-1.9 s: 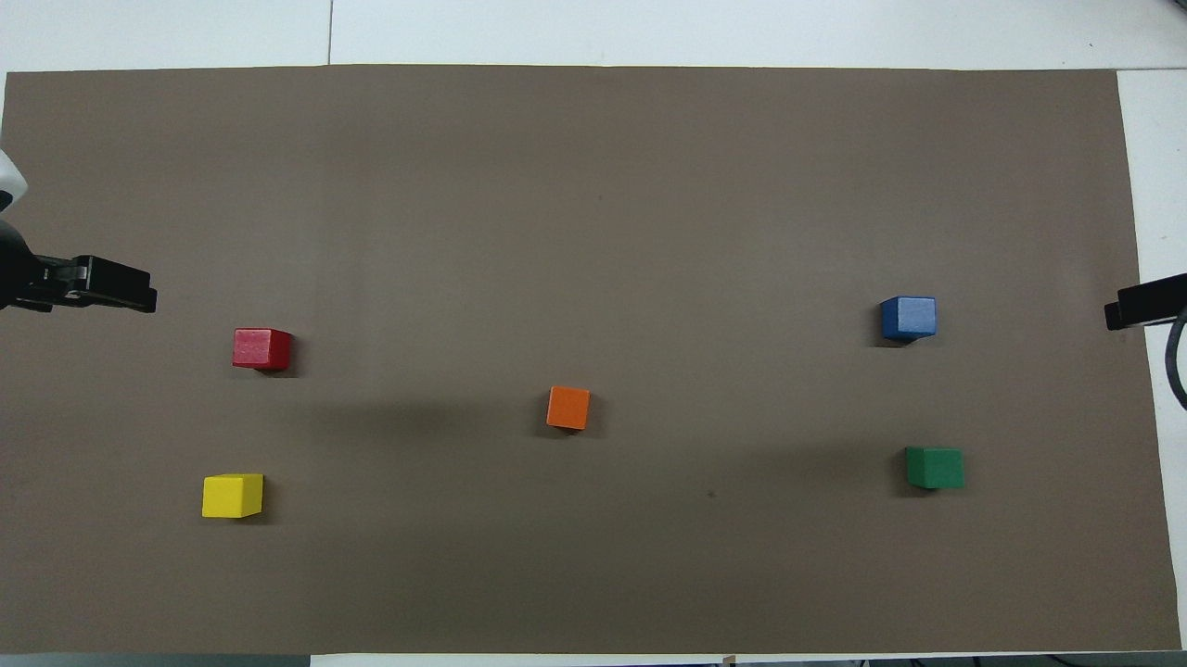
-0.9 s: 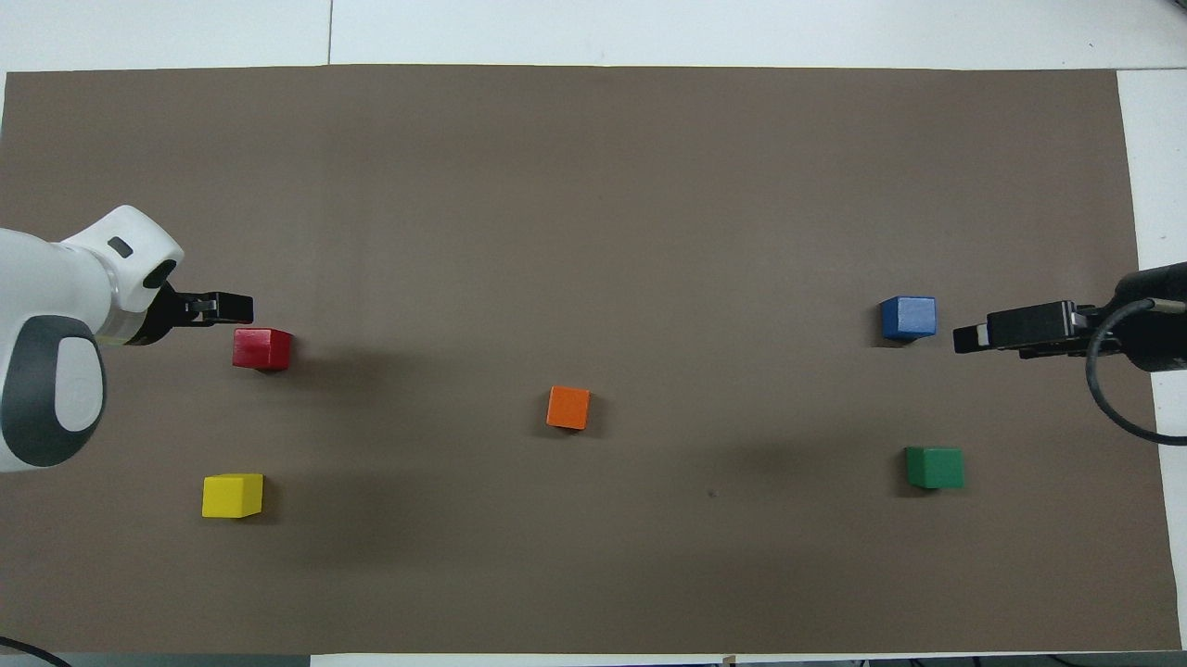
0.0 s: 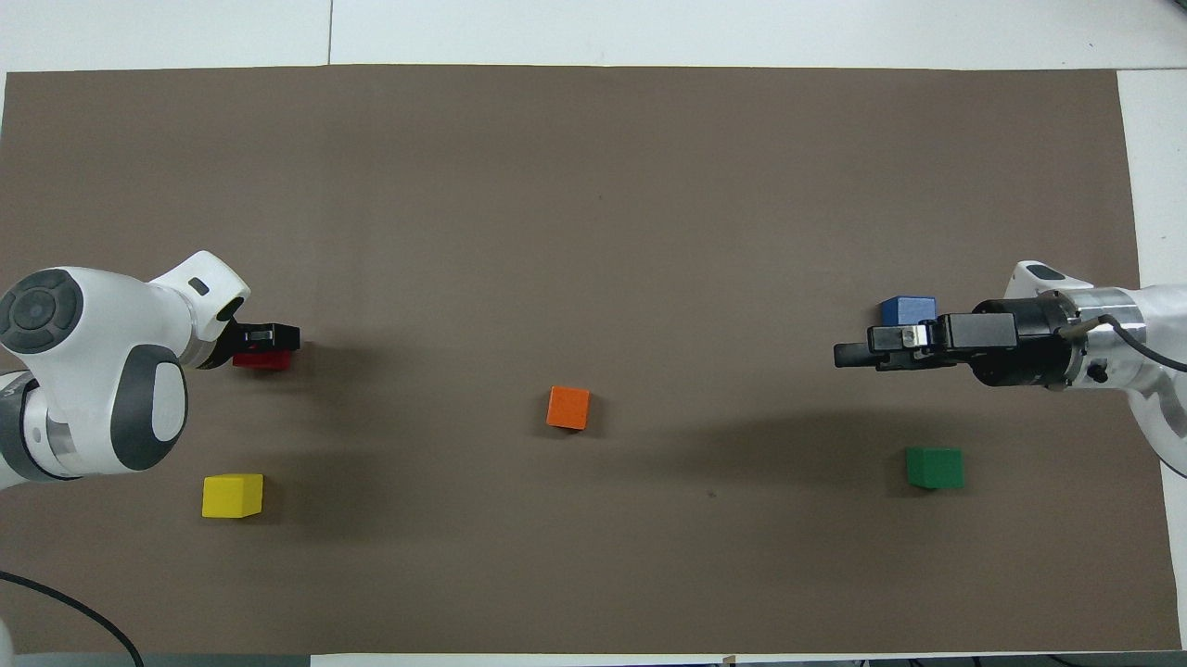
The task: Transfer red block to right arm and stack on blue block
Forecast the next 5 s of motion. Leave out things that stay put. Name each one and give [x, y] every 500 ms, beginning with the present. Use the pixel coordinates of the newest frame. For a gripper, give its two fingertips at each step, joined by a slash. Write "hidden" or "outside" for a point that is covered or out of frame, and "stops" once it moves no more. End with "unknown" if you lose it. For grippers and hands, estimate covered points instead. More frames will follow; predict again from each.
red block: [261, 348] [274, 351] [340, 363] [488, 414] [596, 407] [610, 396] [608, 400] [605, 400] [602, 388] [636, 356] [724, 335]
robot's left gripper: [286, 336]/[220, 340] [286, 339]/[248, 345] [361, 333]/[317, 358] [504, 391]/[478, 448] [586, 375]/[594, 437] [600, 368]/[619, 424] [595, 376]/[613, 432] [588, 362]/[616, 452] [466, 323]/[480, 424] [279, 288]/[250, 380] [207, 331]/[122, 369]
robot's right gripper: [838, 353]/[865, 340] [781, 385]/[851, 365] [700, 388]/[786, 358] [625, 398]/[710, 364] [597, 402]/[675, 374] [563, 411]/[641, 384] [571, 402]/[619, 385] [564, 395]/[610, 380] [559, 386]/[604, 371] [607, 352]/[651, 326] [695, 334]/[718, 301]

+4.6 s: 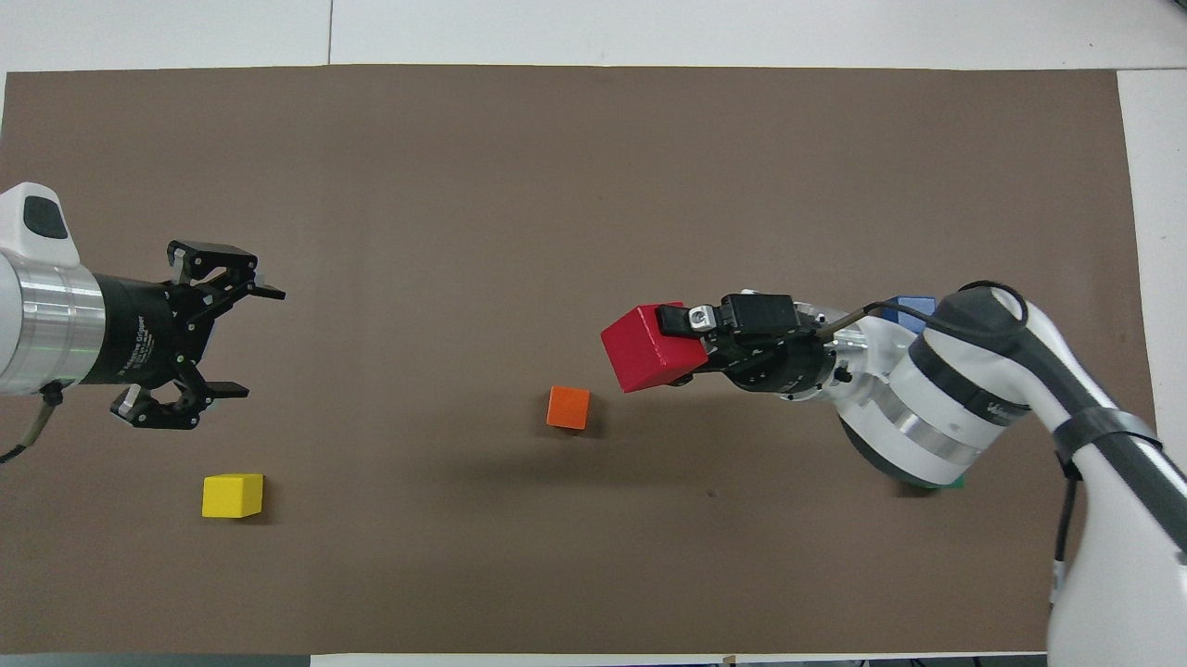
red block: [651, 346] [739, 336] [791, 361] [890, 341] [954, 321] [936, 300] stops
robot's left gripper: [259, 296]/[218, 381] [198, 329]/[111, 362] [179, 269]/[83, 291] [186, 301]/[88, 320] [185, 301]/[87, 309] [190, 288]/[91, 293] [189, 288]/[90, 292] [191, 288]/[92, 293] [184, 289]/[84, 295] stops
robot's right gripper: [627, 340]/[669, 312] [703, 340]/[718, 309] [797, 364]/[771, 347] [929, 351]/[882, 348] [972, 303]/[921, 304] [937, 286]/[891, 289] [942, 288]/[899, 290] [939, 294]/[897, 295] [950, 295]/[900, 294] [980, 289]/[906, 287] [1077, 257]/[985, 261]

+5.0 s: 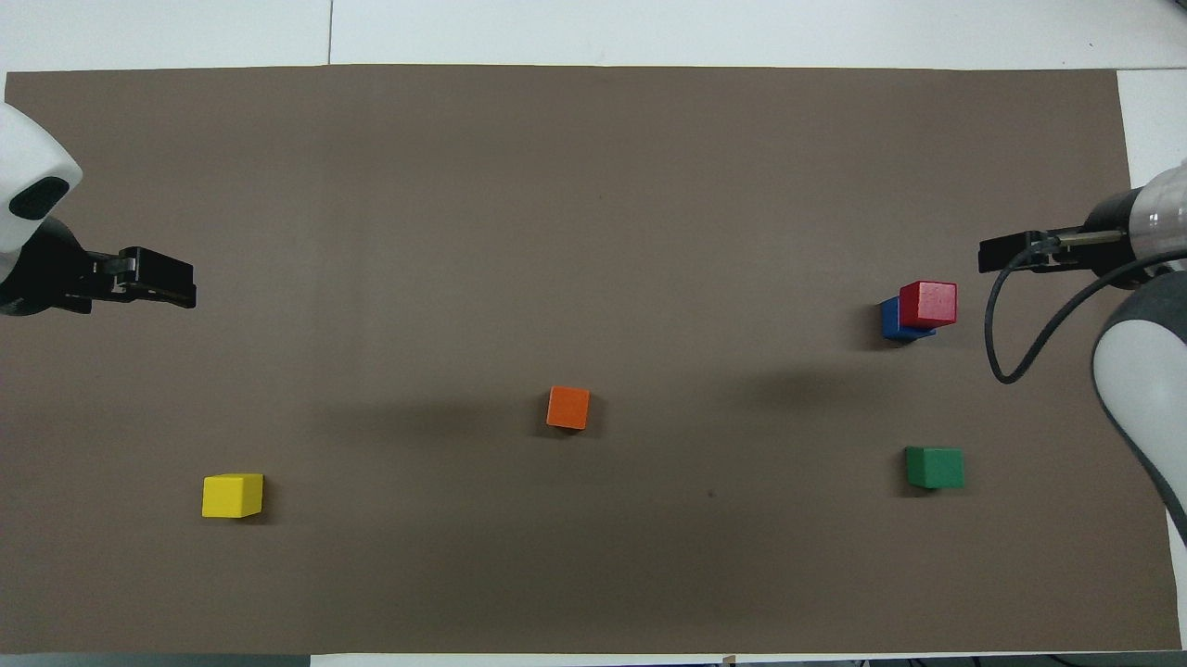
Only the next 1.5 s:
robot's right gripper: [1075, 258]/[984, 261] [1168, 307]/[1065, 320] outside/[1097, 305] outside/[1096, 318]

